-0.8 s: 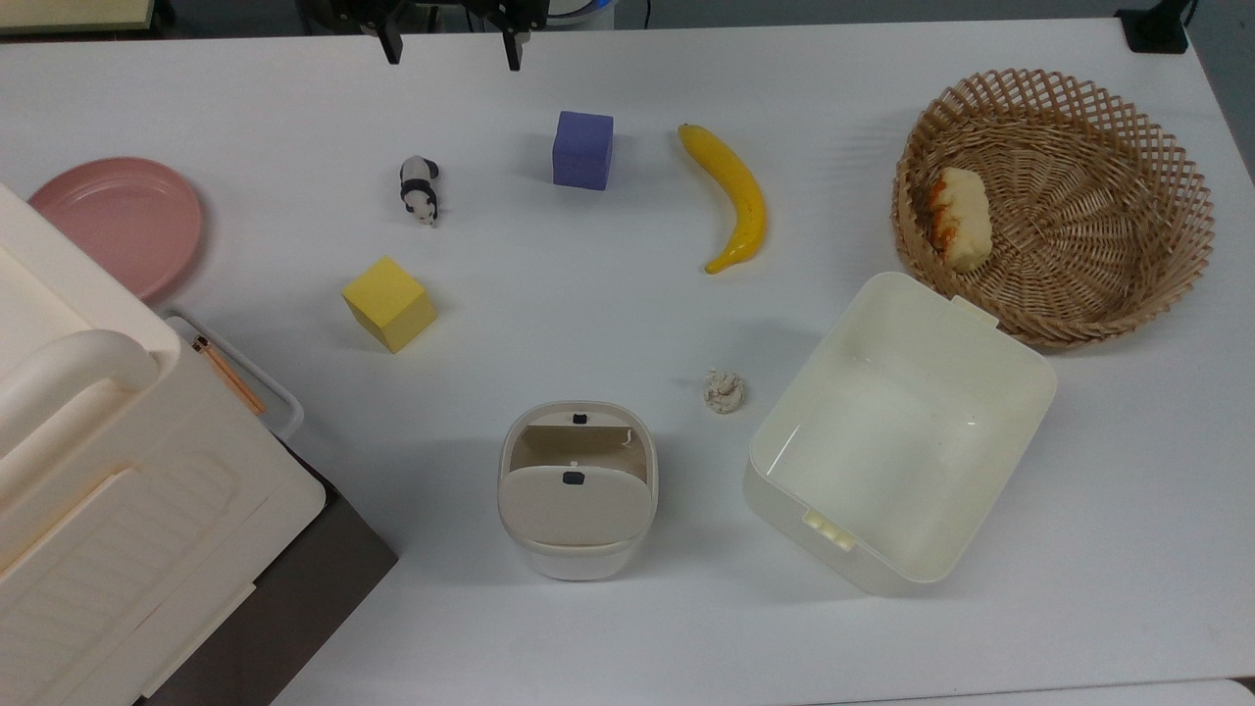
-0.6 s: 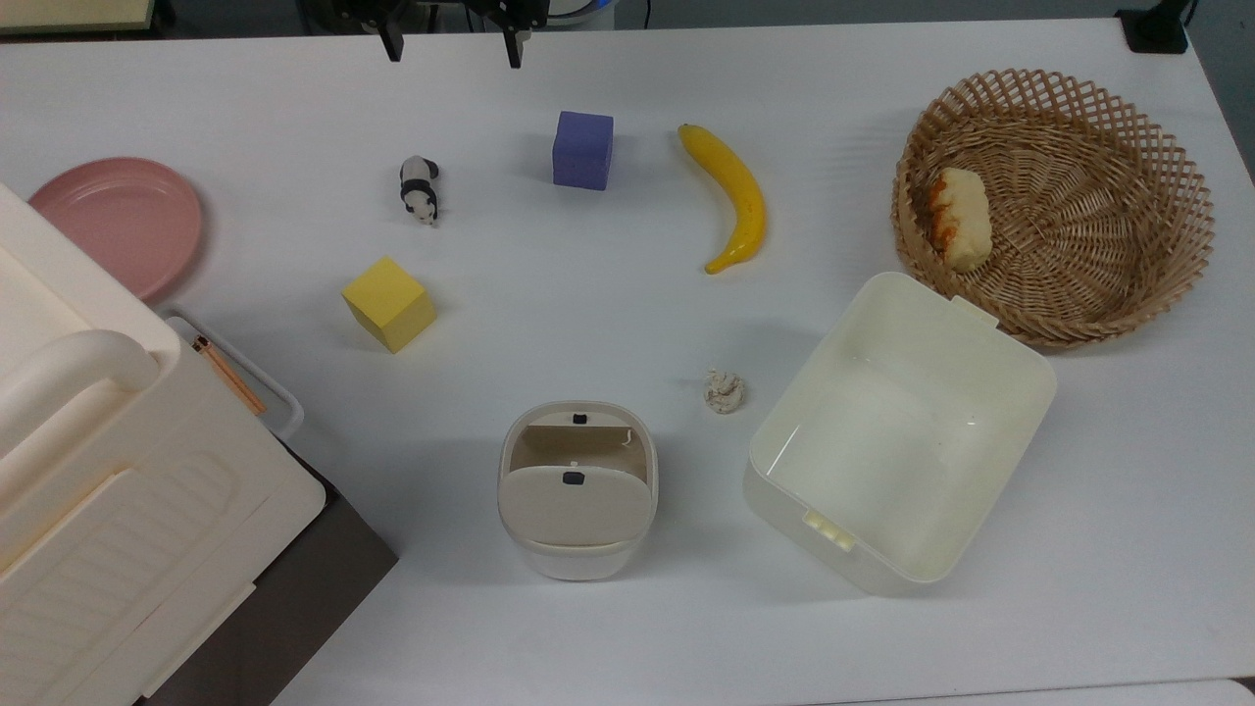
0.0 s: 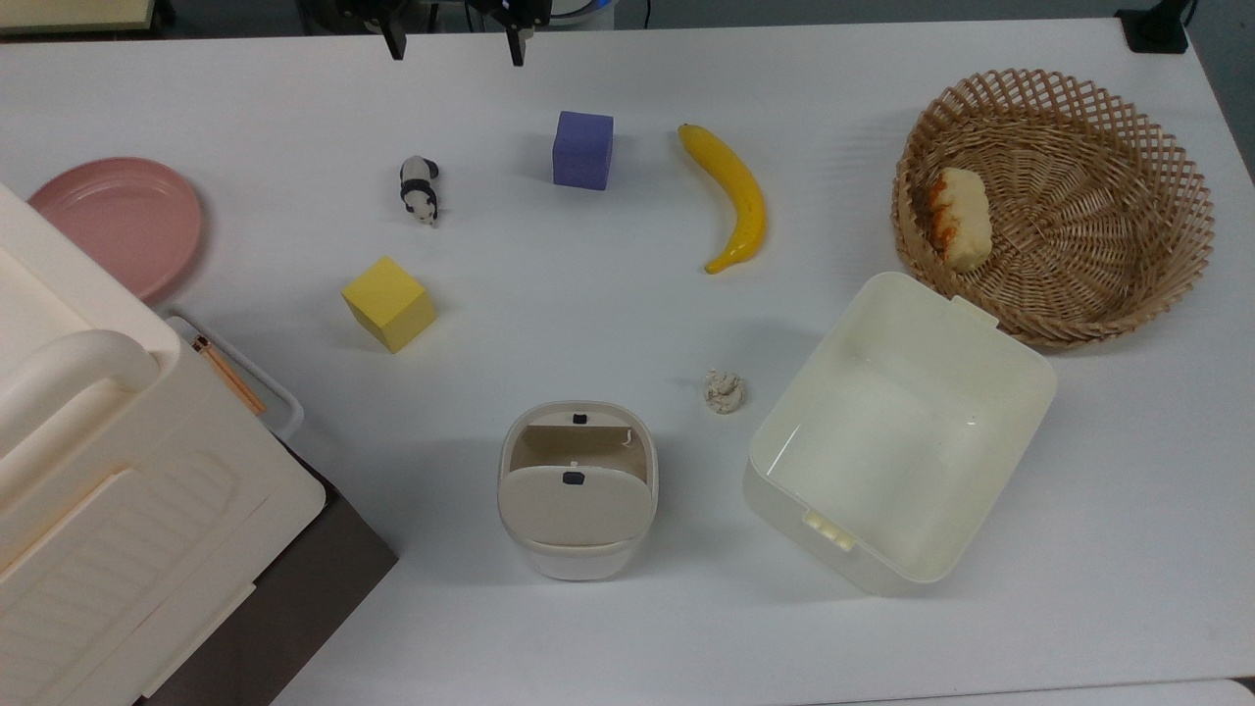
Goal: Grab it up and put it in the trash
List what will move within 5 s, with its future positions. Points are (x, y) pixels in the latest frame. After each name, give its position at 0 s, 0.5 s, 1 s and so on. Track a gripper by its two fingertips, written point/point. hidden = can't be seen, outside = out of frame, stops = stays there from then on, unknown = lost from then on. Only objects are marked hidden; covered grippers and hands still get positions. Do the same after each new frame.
gripper: (406, 53)/(514, 59) (420, 65)/(528, 69) (549, 106)/(656, 98) (657, 178)/(762, 163) (649, 275)/(745, 260) (652, 327)/(733, 308) (663, 373)/(735, 354) (676, 395)/(739, 379) (708, 394)/(765, 379) (721, 408)/(764, 396) (736, 408)/(767, 398)

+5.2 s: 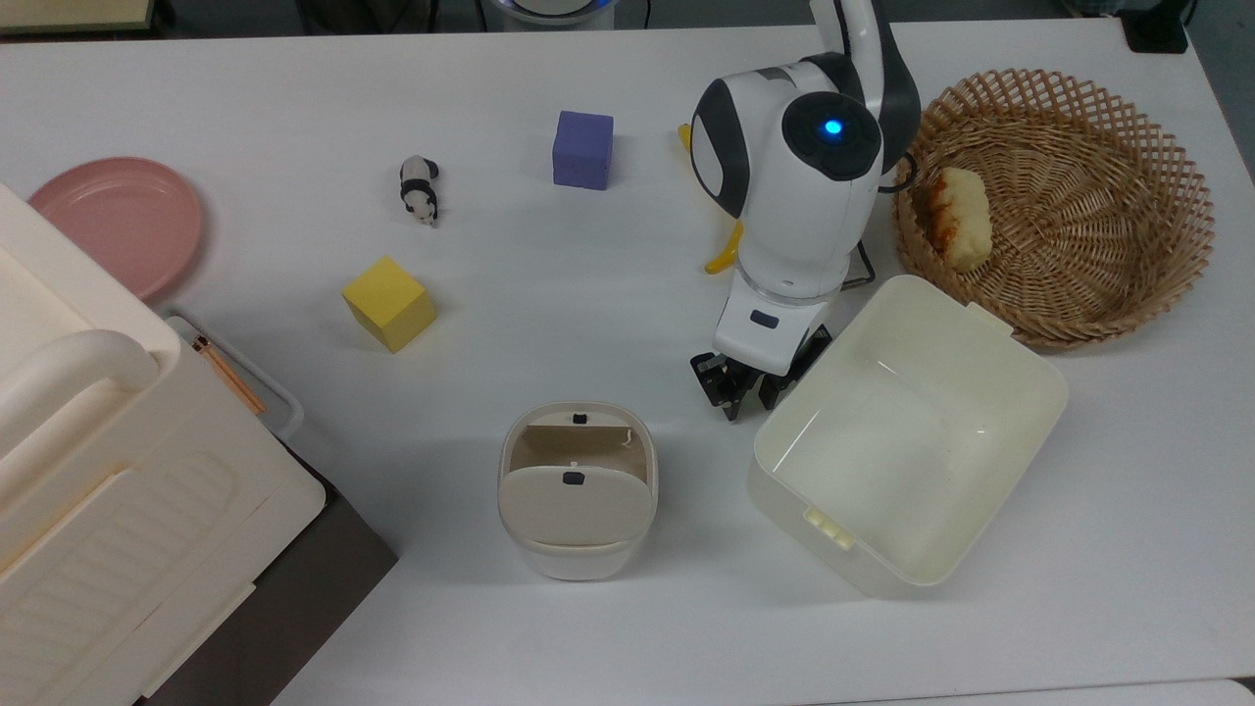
crumpled white paper ball: (745, 392) (739, 383) (737, 384) (731, 368) (707, 285) (634, 262) (555, 340) (547, 392) hidden hidden hidden
gripper: (735, 410)/(767, 401) (709, 394)/(770, 375) (725, 390)/(751, 382) (725, 370)/(739, 366) (702, 280)/(715, 276) (632, 254)/(647, 252) (537, 360)/(555, 360) (524, 412)/(571, 417) (494, 400)/(606, 417) (480, 260)/(588, 282) (430, 62)/(540, 75)

